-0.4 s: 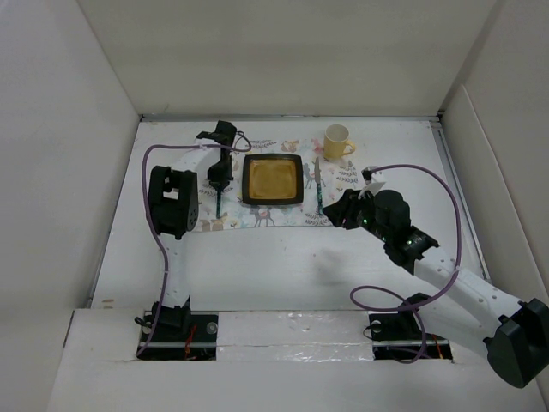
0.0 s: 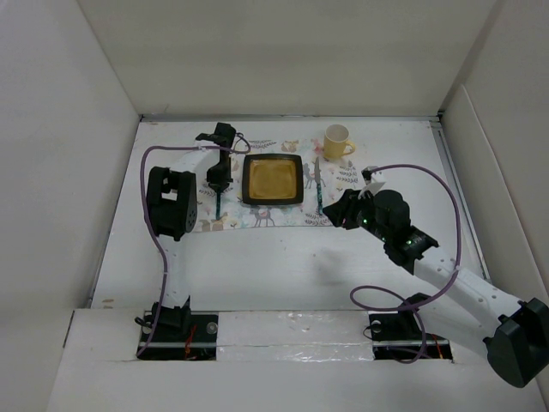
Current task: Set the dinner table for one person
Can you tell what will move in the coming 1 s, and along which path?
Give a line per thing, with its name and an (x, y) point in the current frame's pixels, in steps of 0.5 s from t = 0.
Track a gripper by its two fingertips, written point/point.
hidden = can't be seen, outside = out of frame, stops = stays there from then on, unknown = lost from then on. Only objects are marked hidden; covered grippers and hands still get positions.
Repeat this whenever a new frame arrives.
robot's left gripper: (218, 190)/(222, 190) (197, 164)/(229, 160) (163, 168)/(199, 157)
robot's right gripper: (323, 209)/(331, 207) (320, 211)/(330, 210) (338, 198)/(348, 194)

